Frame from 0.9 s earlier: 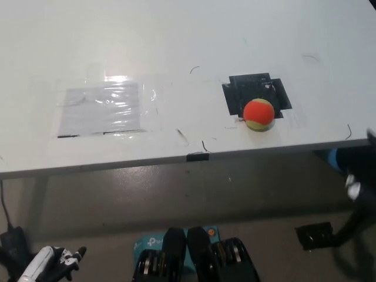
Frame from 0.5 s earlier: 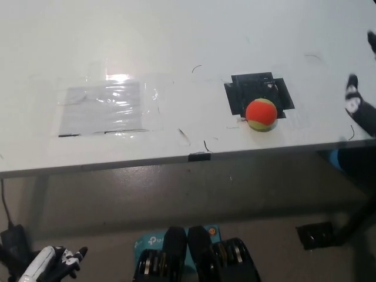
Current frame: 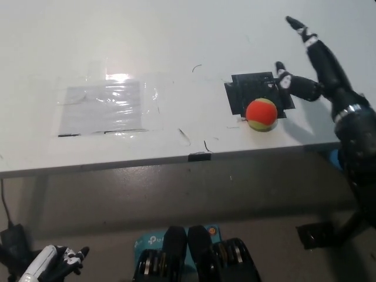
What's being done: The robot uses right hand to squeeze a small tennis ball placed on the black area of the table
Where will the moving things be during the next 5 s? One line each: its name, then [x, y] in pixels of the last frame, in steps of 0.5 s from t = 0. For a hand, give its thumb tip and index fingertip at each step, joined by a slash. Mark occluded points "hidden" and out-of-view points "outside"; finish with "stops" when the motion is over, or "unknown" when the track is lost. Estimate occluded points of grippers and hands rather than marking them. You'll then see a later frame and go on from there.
orange and yellow tennis ball: [261, 114] [261, 114] [253, 117] [248, 118] [256, 120] [264, 128] [284, 132] [313, 120] [324, 118] [327, 127] [336, 124]
left robot hand: [87, 248]/[82, 267] [89, 243]/[85, 263] [93, 236]/[88, 260] [94, 229]/[92, 256] [93, 224]/[95, 250] [95, 222]/[97, 248] [96, 225]/[99, 248] [94, 233]/[98, 255] [94, 234]/[98, 257] [94, 234]/[98, 256] [94, 233]/[98, 254]
right robot hand: [279, 63]/[288, 18] [248, 92]/[250, 46] [236, 109]/[245, 72] [230, 117]/[241, 86] [238, 117]/[246, 86] [246, 120]/[253, 113] [266, 122]/[273, 114] [293, 112]/[291, 109] [320, 101]/[315, 102] [337, 109]/[330, 108] [357, 104]/[347, 99]

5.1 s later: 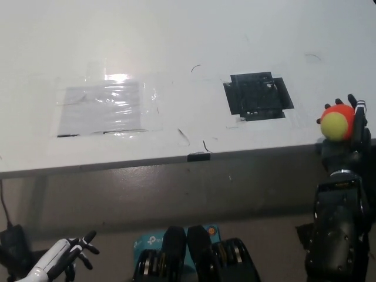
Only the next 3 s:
orange and yellow tennis ball: [338, 123] [311, 89] [283, 112] [269, 118] [267, 116] [269, 116] [270, 116]
left robot hand: [94, 233]/[98, 253] [95, 232]/[99, 251] [95, 233]/[99, 252] [96, 234]/[100, 253] [98, 235]/[101, 256] [98, 237]/[102, 260] [98, 239]/[102, 261]
right robot hand: [361, 102]/[351, 96] [317, 68]/[308, 68] [269, 99]/[277, 85] [245, 113]/[262, 82] [241, 115]/[257, 72] [247, 88]/[269, 40] [256, 49]/[288, 4]

